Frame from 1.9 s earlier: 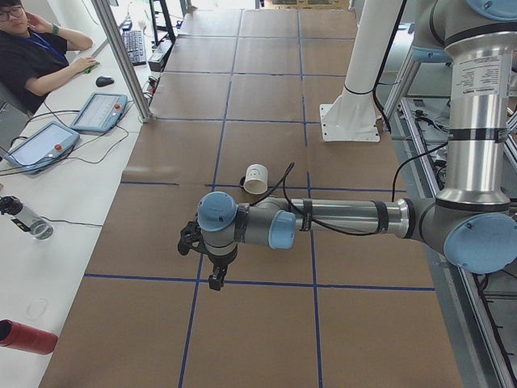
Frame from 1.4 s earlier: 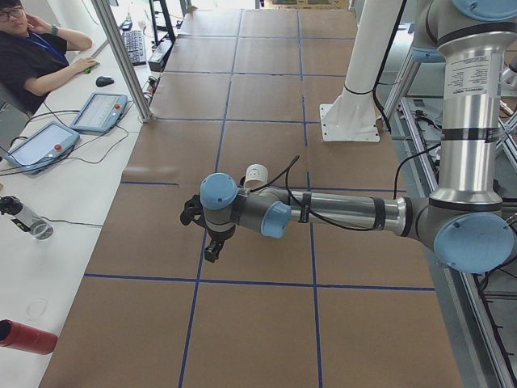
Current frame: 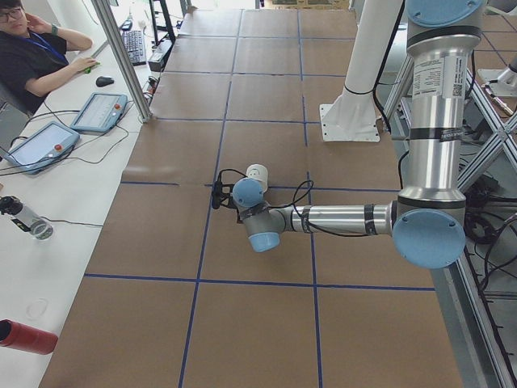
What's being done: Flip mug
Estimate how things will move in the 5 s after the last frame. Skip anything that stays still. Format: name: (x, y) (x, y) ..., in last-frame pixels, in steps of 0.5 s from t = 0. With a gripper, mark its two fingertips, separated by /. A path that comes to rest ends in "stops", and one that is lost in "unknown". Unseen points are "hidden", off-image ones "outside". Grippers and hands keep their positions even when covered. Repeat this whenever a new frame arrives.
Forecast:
white mug with black handle: (255, 179) (255, 179) (255, 179) (255, 179) (255, 179) hidden hidden hidden hidden (263, 110) (263, 112)
small green toy: (90, 66) (90, 66) (90, 66) (90, 66) (90, 66) (98, 64) (108, 62) (104, 64) (99, 66) (97, 67) (103, 66)
black robot gripper: (242, 216)/(246, 205) (254, 201)/(255, 191) (257, 193)/(258, 182) (259, 185)/(260, 174) (261, 177)/(262, 167) (256, 162)/(257, 153) (250, 146)/(251, 139) (253, 131)/(256, 126) (257, 116)/(261, 112) (260, 104)/(264, 101) (261, 103)/(266, 100)

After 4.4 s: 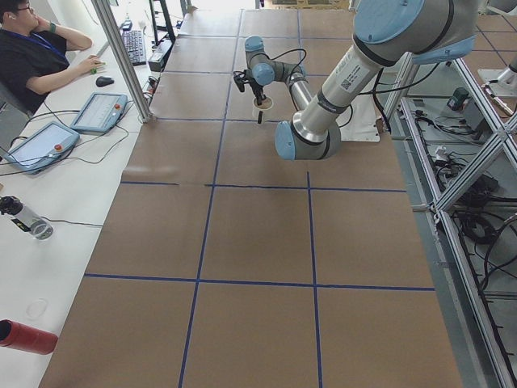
small green toy: (95, 67) (102, 66) (108, 65) (113, 64) (111, 64) (97, 66) hidden hidden hidden hidden hidden
black robot gripper: (259, 104)/(264, 102) (261, 103)/(265, 100) (262, 102)/(267, 99) (259, 106)/(262, 102) (240, 131)/(242, 126) (216, 191)/(219, 185) (207, 249)/(211, 243) (210, 296)/(215, 290) (213, 295)/(217, 288) stops

